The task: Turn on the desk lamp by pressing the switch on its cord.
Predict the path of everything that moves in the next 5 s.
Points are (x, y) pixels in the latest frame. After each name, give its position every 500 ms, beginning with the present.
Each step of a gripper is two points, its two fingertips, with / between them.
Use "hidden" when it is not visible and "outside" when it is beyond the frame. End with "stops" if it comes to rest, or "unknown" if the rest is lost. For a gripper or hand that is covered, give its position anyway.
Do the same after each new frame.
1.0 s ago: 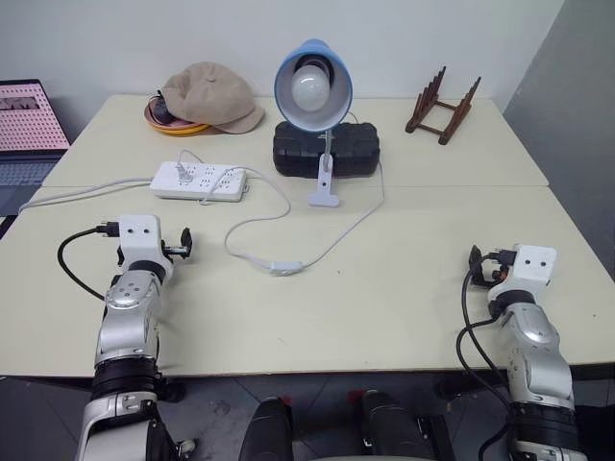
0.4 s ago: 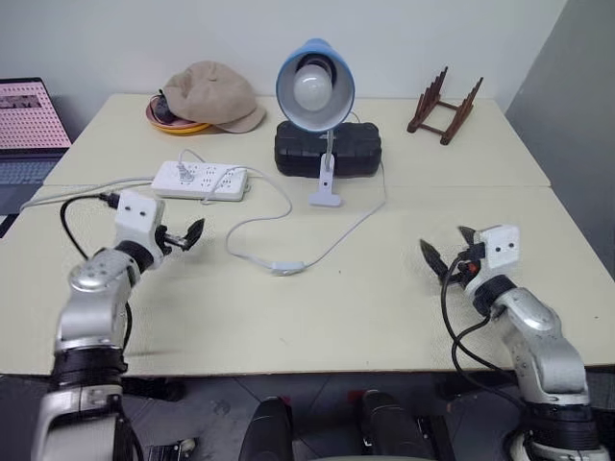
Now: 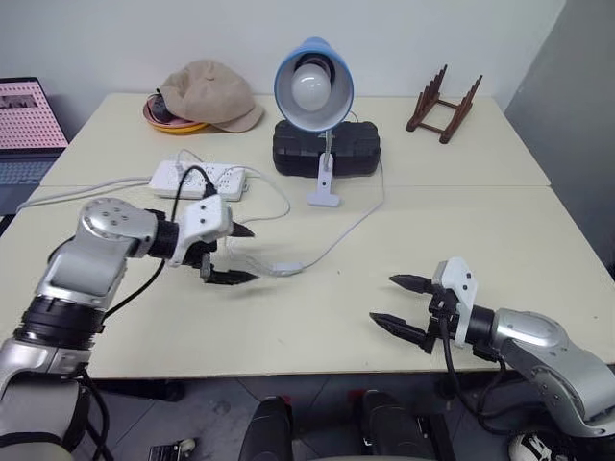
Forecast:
white inline cord switch: (286, 268) (286, 268) (286, 268) (293, 264) (361, 227) (373, 230) (375, 227) (377, 224) (376, 236) (375, 251) (367, 258)
left gripper: (258, 278)/(256, 234) (275, 282)/(278, 249) (280, 278)/(283, 261) (288, 271)/(285, 258) (359, 238)/(357, 235) (371, 243)/(368, 240) (371, 241)/(368, 238) (372, 239)/(369, 236) (370, 252)/(367, 248) (368, 271)/(366, 266) (356, 275)/(353, 265)
right gripper: (369, 314)/(388, 278) (362, 320)/(383, 283) (360, 320)/(383, 283) (362, 302)/(386, 274) (368, 229)/(373, 240) (363, 217)/(371, 236) (362, 222)/(370, 235) (367, 226)/(372, 233) (365, 240)/(370, 244) (363, 261)/(368, 261) (369, 278)/(377, 269)

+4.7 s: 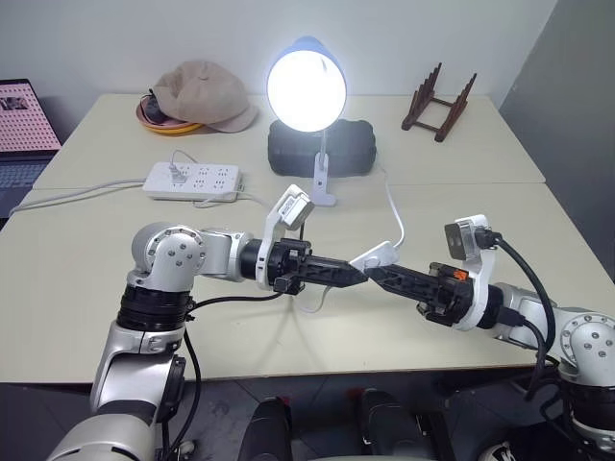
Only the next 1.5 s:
white inline cord switch: (375, 258) (361, 258) (348, 258) (344, 266)
left gripper: (369, 279)/(366, 274) (347, 272)/(344, 259) (324, 265)/(322, 244) (297, 262)/(294, 230)
right gripper: (364, 271)/(369, 269) (371, 283)/(382, 269) (379, 296)/(396, 268) (388, 301)/(409, 263)

